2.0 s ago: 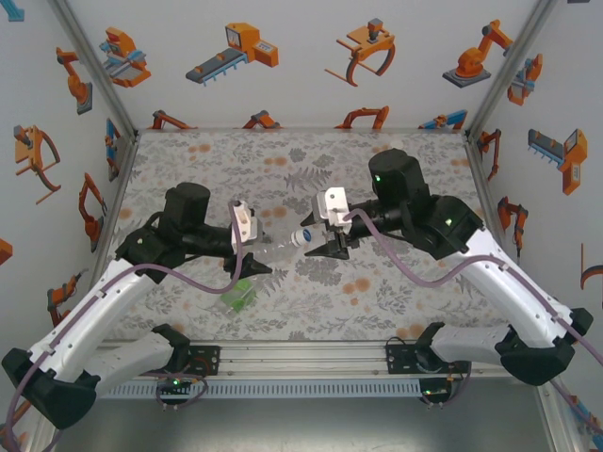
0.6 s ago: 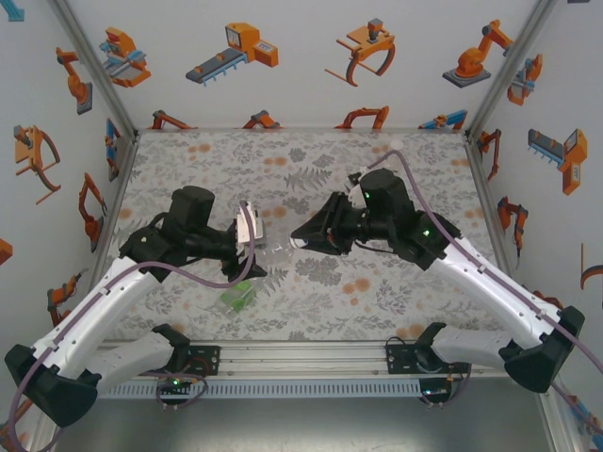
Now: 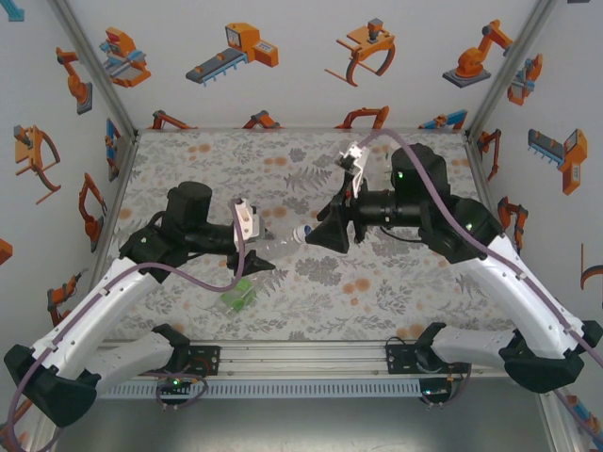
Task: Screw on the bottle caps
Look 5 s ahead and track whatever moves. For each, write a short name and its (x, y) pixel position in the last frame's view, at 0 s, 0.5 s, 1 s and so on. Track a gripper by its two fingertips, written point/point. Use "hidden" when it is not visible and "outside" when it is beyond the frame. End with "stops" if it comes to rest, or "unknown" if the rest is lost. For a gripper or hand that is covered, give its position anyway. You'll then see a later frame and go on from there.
robot's right gripper: (303, 218)/(313, 201) (302, 244)/(299, 219) (300, 241)/(298, 222) (298, 238)/(297, 224) (300, 212)/(306, 215) (301, 198)/(317, 206) (310, 242)/(308, 212) (300, 243)/(295, 221) (297, 240)/(294, 226) (299, 213)/(306, 212) (303, 209)/(311, 217)

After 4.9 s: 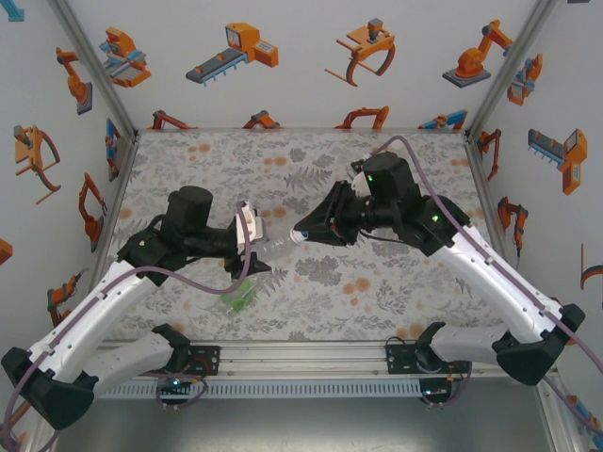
clear plastic bottle: (270, 249) (271, 248) (272, 249) (272, 249) (272, 248) (271, 245) (304, 228) (342, 193) (363, 183) stops
blue and white bottle cap: (300, 234) (301, 235) (302, 236) (302, 237) (299, 234) (299, 231) (321, 211) (351, 173) (367, 161) (366, 167) (363, 164)
robot's left gripper: (276, 238)/(277, 261) (278, 238)/(279, 262) (279, 240)/(279, 264) (279, 240)/(279, 264) (279, 237)/(280, 261) (278, 235)/(280, 257) (272, 226)/(278, 258) stops
robot's right gripper: (305, 212)/(311, 220) (299, 217)/(308, 203) (302, 244)/(297, 223) (299, 240)/(295, 225) (295, 211)/(301, 208) (298, 206)/(307, 212) (316, 194)/(327, 197) (349, 153)/(360, 154) (363, 146)/(373, 147) (361, 152)/(371, 153) (358, 151)/(377, 152)

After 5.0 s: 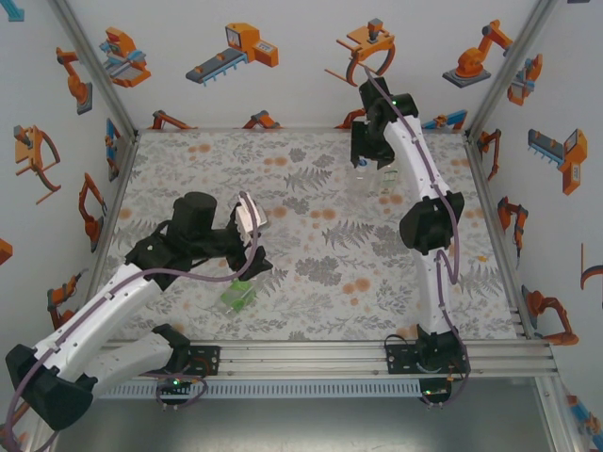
clear bottle with green label: (240, 295) (240, 295) (240, 295) (240, 295) (241, 293) (243, 275) (240, 221) (232, 208) (225, 195) stops
robot's left gripper: (269, 229)/(279, 255) (250, 240)/(268, 256) (236, 265)/(259, 275) (236, 285)/(257, 291) (241, 285)/(259, 288) (237, 265)/(254, 268) (229, 212)/(245, 219) (220, 194)/(236, 203) stops
robot's right gripper: (358, 151)/(377, 152) (363, 138)/(388, 140) (361, 151)/(385, 153) (359, 155)/(383, 158) (358, 160)/(382, 163) (337, 172)/(361, 172) (293, 230)/(312, 228) (283, 240)/(286, 240) (285, 245)/(285, 245) stops

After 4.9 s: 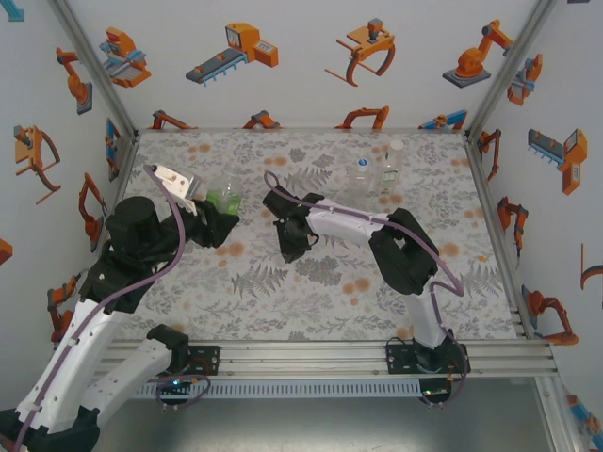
clear bottle with green label: (224, 195) (224, 194) (224, 194) (226, 193) (212, 194) (196, 196) (194, 197) (197, 195) stops
translucent white bottle cap: (291, 260) (291, 260) (292, 260) (298, 258) (290, 251) (286, 252) (286, 248) (294, 250) (304, 265) stops
robot's left gripper: (218, 193)/(234, 202) (218, 192)/(234, 201) (218, 192)/(234, 201) (220, 192)/(236, 201) (207, 192)/(225, 198) (186, 198)/(205, 201) (186, 200)/(205, 203) (189, 199)/(207, 201) stops
robot's right gripper: (284, 247)/(287, 246) (284, 248)/(285, 247) (287, 247)/(291, 247) (295, 243)/(297, 244) (293, 230)/(303, 231) (276, 240)/(288, 238) (276, 235)/(284, 233) (290, 235)/(295, 235) (309, 236)/(320, 242) (296, 236)/(310, 236) (300, 247)/(313, 246)

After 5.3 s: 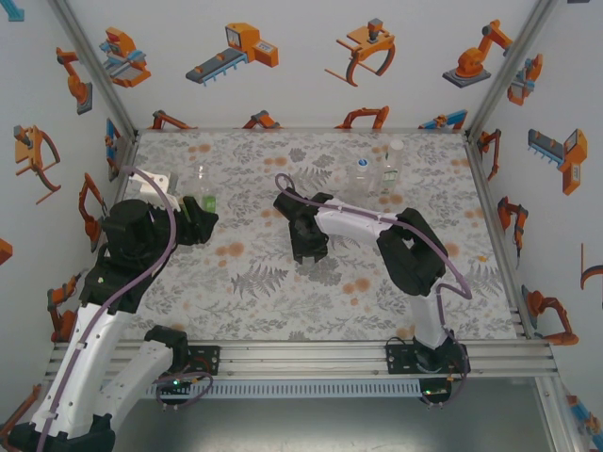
clear bottle with green label: (201, 195) (201, 195) (218, 216) (234, 237) (246, 247) (249, 248) (250, 247) (251, 247) (250, 248) stops
translucent white bottle cap: (304, 265) (306, 262) (308, 249) (310, 237) (299, 231) (286, 234) (281, 236) (281, 236) (279, 237) (277, 240) (274, 242)
robot's left gripper: (193, 198)/(210, 200) (192, 199)/(210, 201) (205, 200)/(221, 203) (244, 229)/(250, 245) (248, 239)/(250, 259) (254, 238)/(255, 259) (255, 237)/(256, 257) (256, 237)/(257, 256) (258, 241)/(258, 260) (255, 241)/(256, 261) (250, 241)/(253, 260)
robot's right gripper: (299, 248)/(312, 246) (299, 246)/(310, 245) (300, 245)/(311, 244) (305, 224)/(314, 222) (295, 215)/(296, 203) (277, 233)/(276, 219) (273, 236)/(272, 222) (273, 236)/(272, 221) (274, 243)/(272, 228) (268, 226)/(273, 221) (274, 222)/(280, 232)

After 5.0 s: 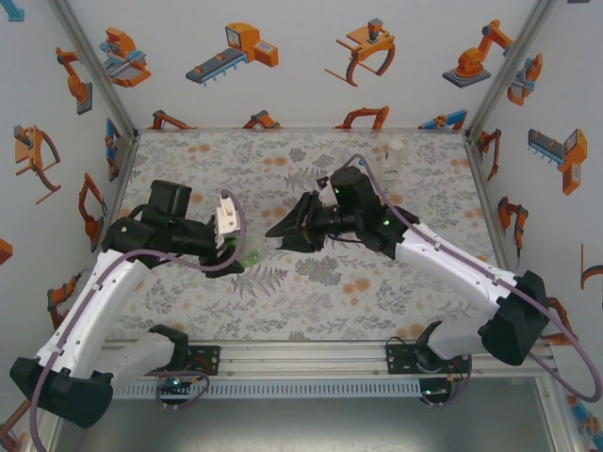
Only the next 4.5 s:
robot's left gripper: (250, 241)/(253, 260) (257, 233)/(258, 253) (258, 233)/(259, 253) (258, 233)/(259, 253) (258, 235)/(259, 255) (258, 238)/(259, 258) (257, 235)/(259, 254) (262, 234)/(262, 255) stops
robot's right gripper: (274, 222)/(280, 232) (288, 186)/(302, 201) (295, 226)/(293, 202) (282, 246)/(277, 226) (281, 244)/(277, 228) (275, 227)/(280, 219) (276, 222)/(283, 229) (284, 215)/(296, 208) (282, 248)/(277, 220) (280, 244)/(276, 228)

